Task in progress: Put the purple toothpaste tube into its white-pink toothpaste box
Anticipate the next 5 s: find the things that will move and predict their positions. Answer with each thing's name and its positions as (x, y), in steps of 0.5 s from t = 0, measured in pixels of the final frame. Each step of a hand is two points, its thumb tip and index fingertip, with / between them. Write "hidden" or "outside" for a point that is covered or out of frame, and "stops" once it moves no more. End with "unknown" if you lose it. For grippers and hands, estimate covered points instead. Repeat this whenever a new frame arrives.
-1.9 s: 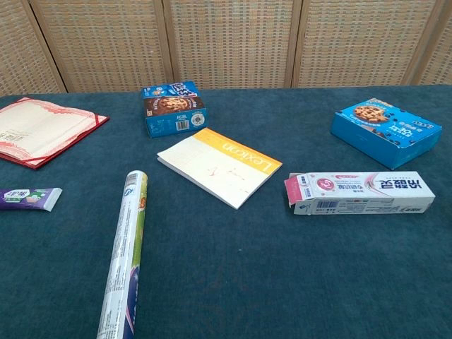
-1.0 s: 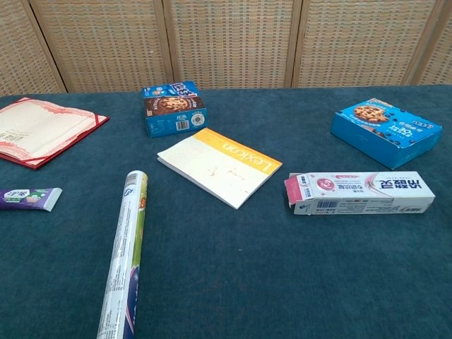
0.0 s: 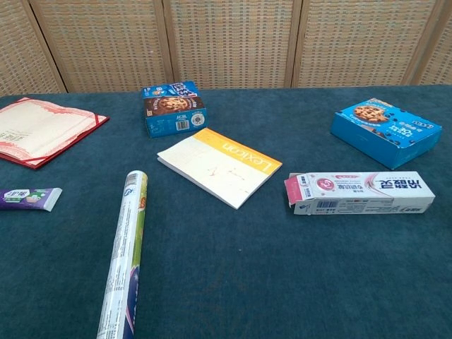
purple toothpaste tube: (2, 199) (2, 199) (2, 199) (2, 199) (2, 199) (4, 194) (8, 178) (10, 155) (10, 132) (9, 120) (8, 119)
right robot hand: outside outside outside outside outside outside outside outside (451, 194)/(410, 117) (422, 207)/(380, 128) (385, 218)/(345, 142)

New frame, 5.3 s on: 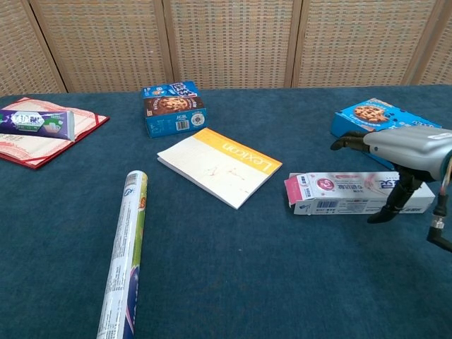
purple toothpaste tube: (8, 122) (10, 124) (10, 123) (11, 126) (11, 124) (20, 119) (52, 108) (90, 97) (101, 97) (121, 102) (136, 93)
white-pink toothpaste box: (362, 193) (362, 193) (362, 193) (368, 200) (373, 204) (354, 174) (328, 155) (302, 141) (303, 138) (297, 137) (297, 141)
left robot hand: outside outside outside outside outside (6, 128)/(1, 106) (35, 120)/(30, 97) (72, 110)/(65, 85) (82, 107)/(74, 84) (105, 111)/(97, 88) (117, 102)/(110, 80)
right robot hand: (369, 220)/(331, 148) (374, 221)/(345, 156) (369, 225)/(345, 166) (357, 219)/(349, 180) (355, 219)/(354, 184) (337, 189)/(339, 153) (312, 168)/(317, 131) (285, 150)/(295, 113) (285, 143)/(295, 109) (278, 142)/(290, 108) (278, 146)/(290, 112)

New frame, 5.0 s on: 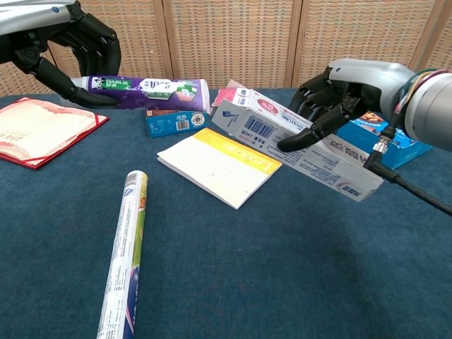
purple toothpaste tube: (136, 93) (134, 96) (139, 100) (152, 103) (159, 99) (153, 76) (156, 81) (164, 89) (176, 94) (189, 96) (209, 100)
white-pink toothpaste box: (297, 141) (297, 141) (295, 141) (289, 142) (284, 141) (284, 139) (282, 141) (279, 143) (274, 142) (270, 141) (270, 138)
left robot hand: (117, 102)/(110, 80) (117, 105)/(109, 83) (123, 108)/(114, 87) (136, 110)/(129, 89) (144, 103)/(136, 82) (138, 80)/(131, 58) (141, 85)/(133, 62) (151, 93)/(143, 71) (166, 98)/(157, 76) (180, 101)/(172, 77) (190, 104)/(192, 74)
right robot hand: (278, 146)/(290, 112) (278, 145)/(290, 112) (277, 144)/(288, 111) (271, 145)/(283, 112) (268, 145)/(281, 111) (270, 146)/(285, 110) (268, 148)/(283, 111) (265, 149)/(279, 111) (260, 149)/(274, 111) (256, 148)/(269, 110) (255, 145)/(267, 106)

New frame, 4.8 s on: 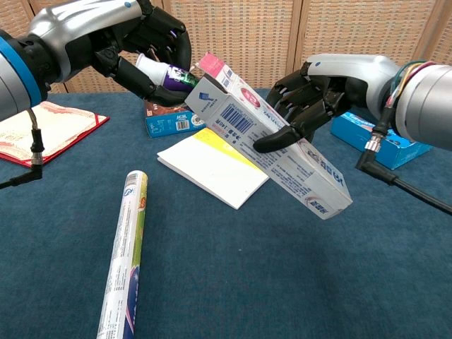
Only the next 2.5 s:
purple toothpaste tube: (200, 93) (224, 111) hidden hidden hidden hidden
white-pink toothpaste box: (269, 138) (273, 137) (299, 137) (371, 159) (432, 215) (438, 242)
left robot hand: (188, 97)/(182, 73) (192, 114)/(208, 76) (154, 82)/(173, 52) (47, 81)/(70, 47) (0, 126)/(22, 89) outside
right robot hand: (254, 146)/(267, 107) (256, 144)/(268, 105) (283, 141)/(293, 103) (355, 171)/(355, 130) (424, 232)/(415, 189) (440, 261)/(408, 202)

